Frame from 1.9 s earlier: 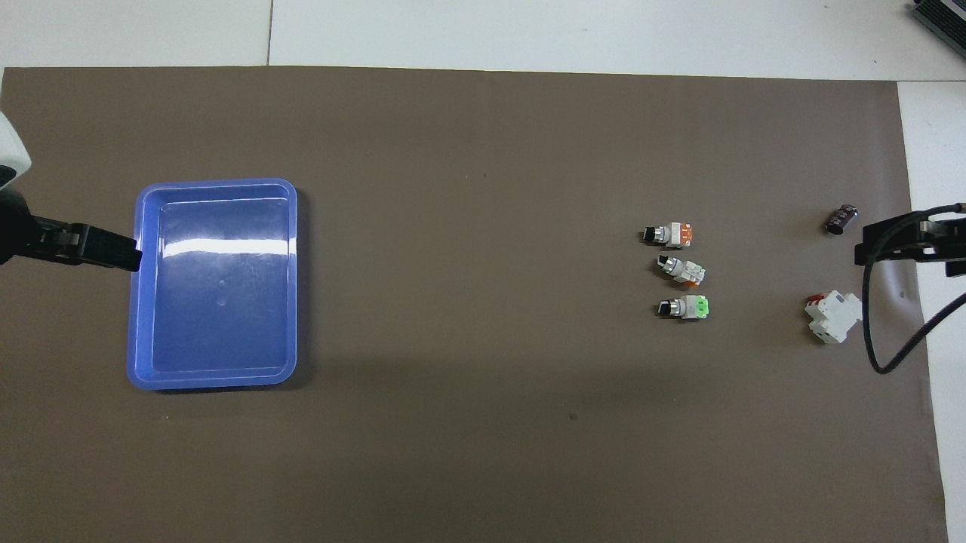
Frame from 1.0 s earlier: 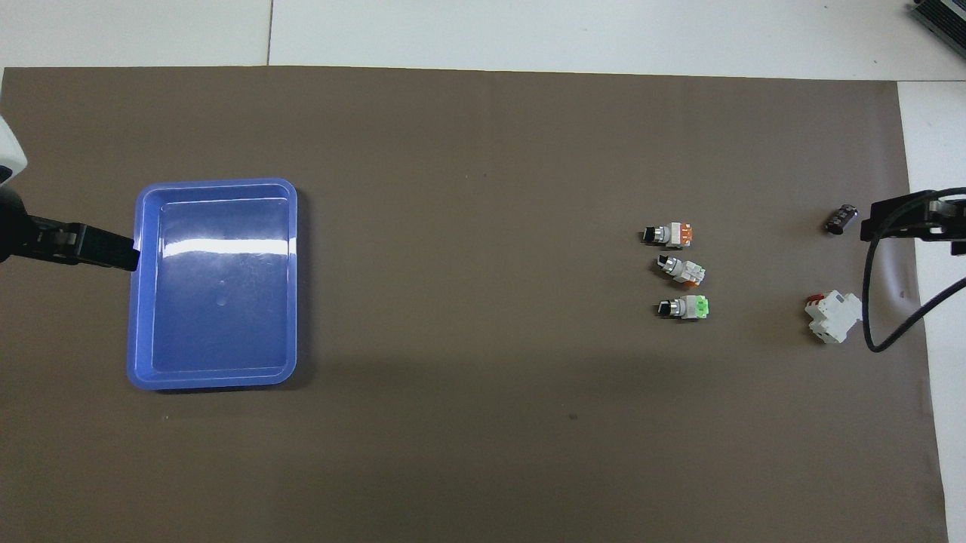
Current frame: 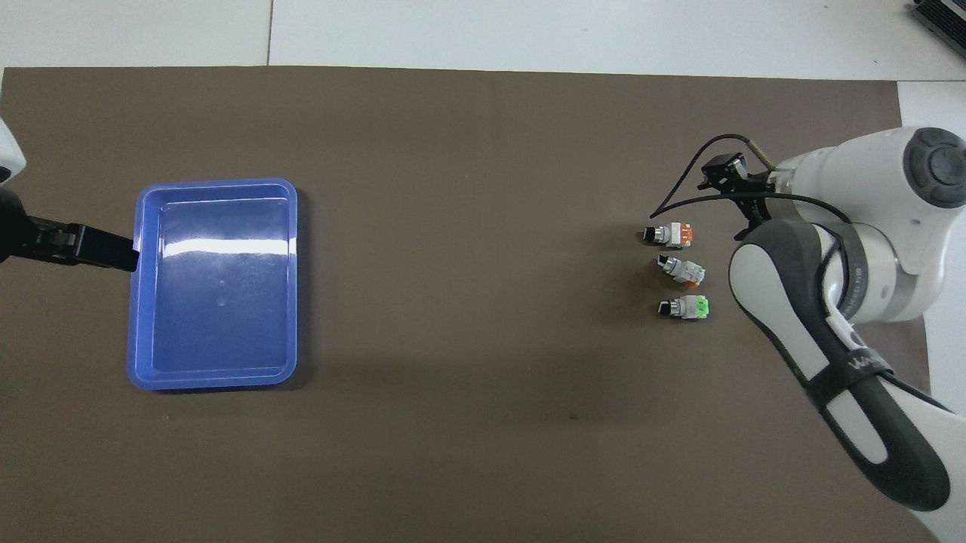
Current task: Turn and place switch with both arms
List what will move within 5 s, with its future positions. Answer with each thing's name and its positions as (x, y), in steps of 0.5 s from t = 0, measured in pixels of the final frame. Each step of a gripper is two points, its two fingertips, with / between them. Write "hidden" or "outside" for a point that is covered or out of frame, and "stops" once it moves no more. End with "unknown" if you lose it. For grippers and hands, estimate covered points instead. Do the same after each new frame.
white and orange rotary switch with black knob: (667, 235) (667, 235) (667, 235) (667, 235) (638, 228) (523, 211) (423, 231) (389, 243) (382, 246) (374, 249) (367, 251)
robot's left gripper: (129, 260)/(45, 250) (137, 265)/(53, 254) (142, 270)/(58, 258) (150, 275)/(67, 263) (152, 276)/(68, 263) (183, 263)/(106, 274) (224, 212)/(177, 285) (220, 179)/(201, 268) (221, 182)/(203, 266) (217, 175)/(207, 261) (217, 175)/(207, 261)
robot's right gripper: (736, 233)/(702, 187) (693, 236)/(664, 191) (682, 255)/(659, 210) (669, 246)/(658, 222) (645, 237)/(639, 215) (519, 225)/(519, 197) (406, 254)/(404, 221) (364, 271)/(360, 235) (346, 275)/(343, 239) stops

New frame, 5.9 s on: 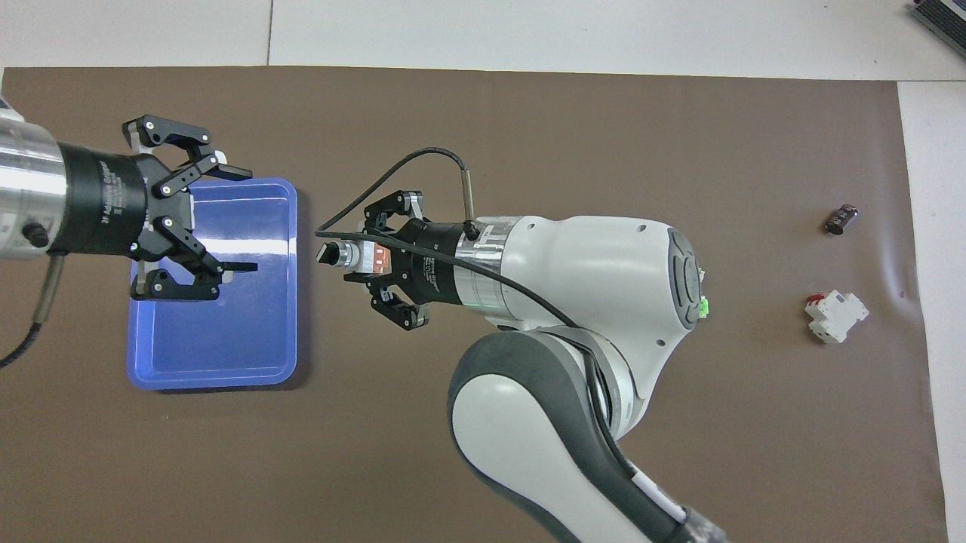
white and orange rotary switch with black knob: (353, 256) (354, 256) (351, 256) (344, 258) (344, 258) (343, 259) (341, 261) (340, 263) (338, 278) (335, 293) (331, 303)
robot's left gripper: (242, 178)/(246, 262) (268, 187)/(276, 268) (287, 209)/(310, 263) (307, 228)/(321, 253) (315, 243)/(326, 263) (311, 248)/(318, 260) (311, 251)/(315, 258) (311, 252)/(313, 260) (312, 265)/(311, 274) (310, 284)/(306, 293) (311, 299)/(305, 306)
robot's right gripper: (348, 273)/(346, 238) (348, 274)/(346, 238) (346, 266)/(347, 230) (335, 274)/(336, 238) (335, 274)/(336, 238) (334, 276)/(335, 239) (333, 277)/(333, 241) (332, 278)/(333, 242) (332, 292)/(331, 255) (329, 309)/(327, 272) (326, 318)/(323, 281)

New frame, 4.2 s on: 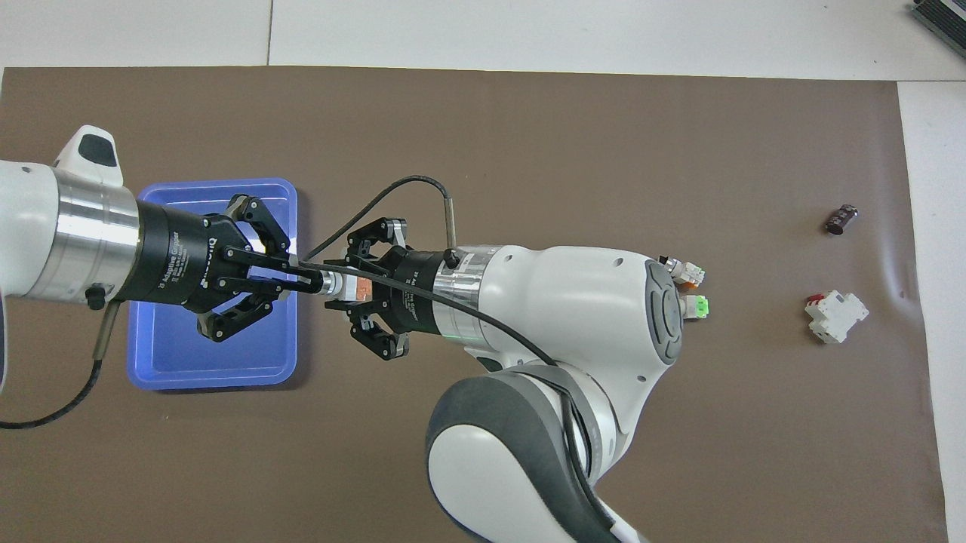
white and orange rotary switch with black knob: (337, 285) (334, 297) (330, 306) (329, 306) (327, 306) (320, 331) (307, 333) (263, 330) (223, 331) (204, 325) (206, 321)
robot's left gripper: (311, 274)/(309, 283) (310, 288)/(306, 296) (314, 305)/(308, 312) (314, 308)/(308, 314) (313, 311)/(308, 318) (311, 334)/(306, 341) (293, 343)/(287, 350) (251, 341)/(245, 345) (204, 341)/(197, 343) (183, 331)/(177, 332) (189, 327)/(172, 325)
robot's right gripper: (330, 300)/(329, 264) (328, 312)/(327, 275) (325, 319)/(323, 282) (324, 320)/(322, 283) (325, 318)/(323, 279) (358, 312)/(356, 231) (459, 277)/(438, 202) (614, 239)/(565, 195) (714, 221)/(647, 194) (902, 234)/(817, 213) (947, 268)/(858, 250)

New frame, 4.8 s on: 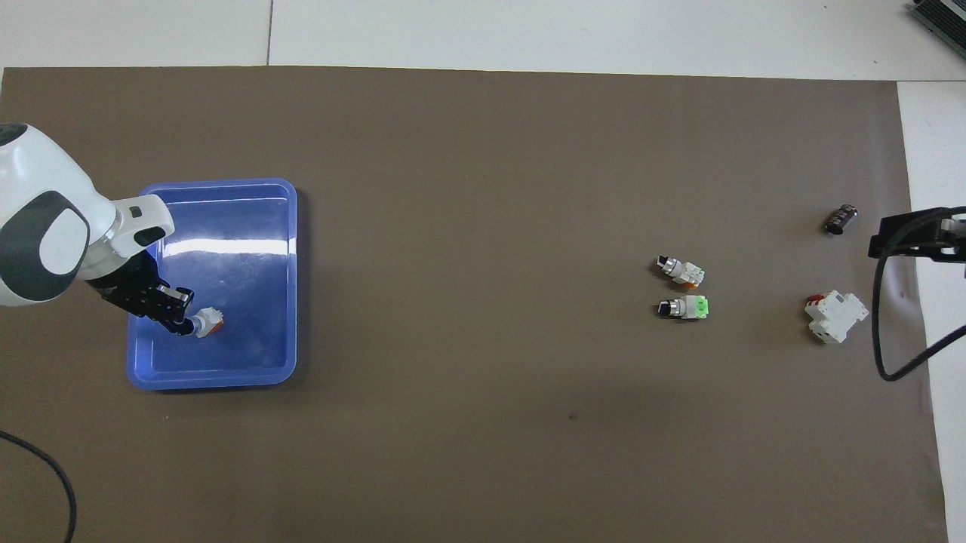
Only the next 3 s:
robot's left gripper: (183, 327)/(178, 326) (197, 305)/(152, 296) (202, 255)/(138, 246) (112, 224)/(32, 219) (66, 240)/outside (73, 248)/outside (60, 251)/outside
robot's right gripper: outside/(876, 248) (937, 267)/(850, 253) (942, 284)/(854, 275) stops

